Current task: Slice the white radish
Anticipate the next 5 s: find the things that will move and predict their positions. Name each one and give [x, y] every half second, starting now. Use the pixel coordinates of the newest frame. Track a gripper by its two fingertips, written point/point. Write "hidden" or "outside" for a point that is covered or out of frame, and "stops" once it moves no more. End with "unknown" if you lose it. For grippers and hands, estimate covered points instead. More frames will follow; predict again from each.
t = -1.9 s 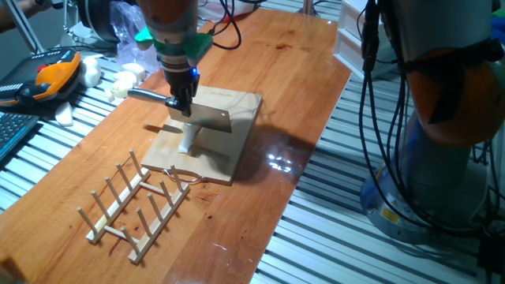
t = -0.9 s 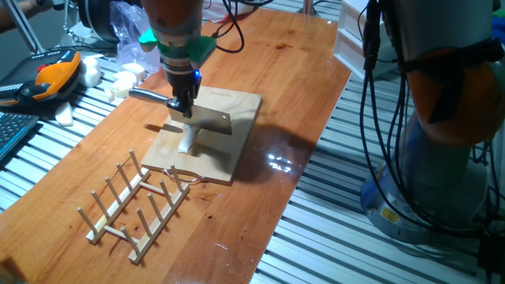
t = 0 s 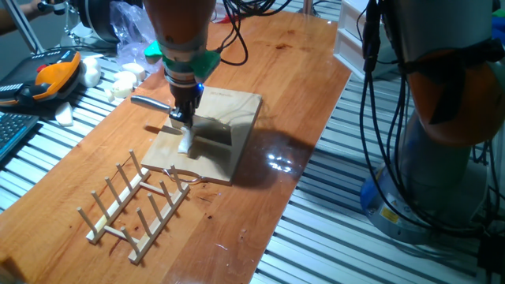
steel cleaver: [189, 124] [188, 127] [189, 118] [189, 110] [188, 111] [188, 113] [188, 113] [189, 116] [189, 123] [189, 125] [189, 120]
gripper: [187, 125]/[187, 124] [186, 128]/[186, 127] [186, 119]/[186, 119] [187, 111]/[187, 111] [186, 113]/[187, 112] [186, 114]/[186, 113] [187, 114]/[187, 114] [187, 118]/[188, 117] [188, 125]/[188, 124] [187, 128]/[188, 128] [186, 116]/[186, 115]

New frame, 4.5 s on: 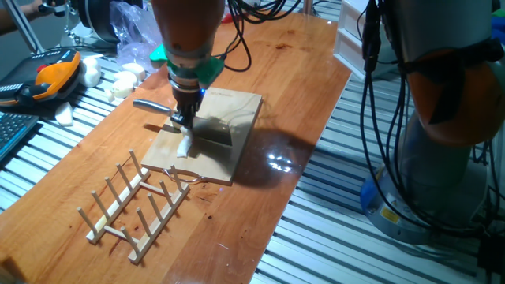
steel cleaver: [189, 125] [189, 120] [190, 115] [190, 113] [191, 118] [191, 123] [190, 124] [189, 121] [190, 114] stops
gripper: [187, 128]/[188, 128] [186, 115]/[186, 115] [188, 113]/[188, 112] [188, 116]/[188, 115] [189, 121]/[189, 121] [188, 126]/[189, 125] [188, 128]/[189, 127] [188, 121]/[188, 120] [188, 114]/[188, 114] stops

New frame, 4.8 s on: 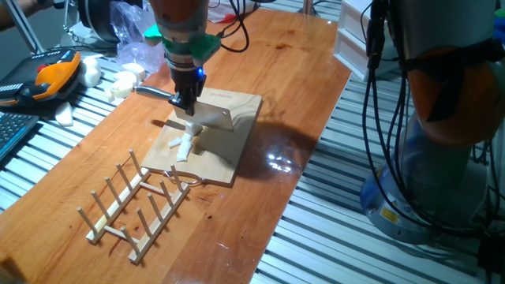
steel cleaver: [191, 111] [192, 112] [192, 113] [192, 114] [191, 118] [191, 123] [189, 124] [188, 117] [189, 113] stops
gripper: [189, 114]/[189, 113] [189, 113]/[189, 113] [189, 114]/[190, 113] [190, 117]/[191, 116] [190, 120]/[190, 120] [189, 125]/[189, 125] [187, 127]/[187, 127] [185, 120]/[185, 120] [187, 110]/[187, 109] [188, 113]/[189, 112] [188, 115]/[189, 114]

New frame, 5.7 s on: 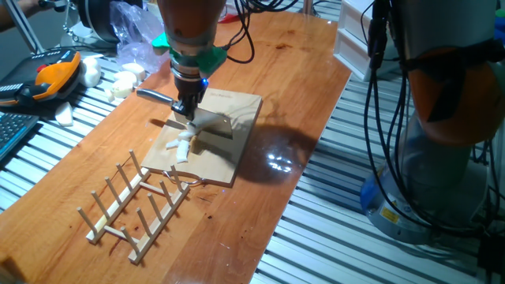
steel cleaver: [191, 118] [191, 121] [191, 123] [190, 124] [189, 122] [188, 115] [189, 106] [189, 110] [190, 114] [190, 119] [189, 123]

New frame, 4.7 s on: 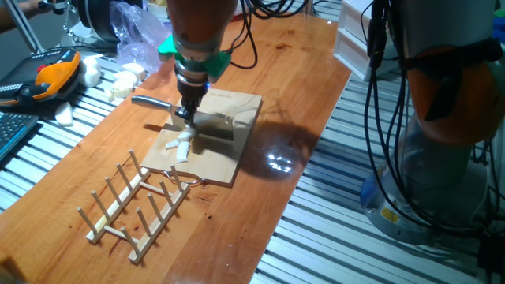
gripper: [187, 123]/[188, 123] [186, 126]/[187, 125] [186, 119]/[187, 119] [187, 114]/[187, 114] [188, 117]/[188, 116] [189, 121]/[189, 121] [188, 126]/[189, 125] [187, 122]/[188, 122] [188, 113]/[188, 113] [190, 117]/[190, 117] [190, 118]/[190, 117]

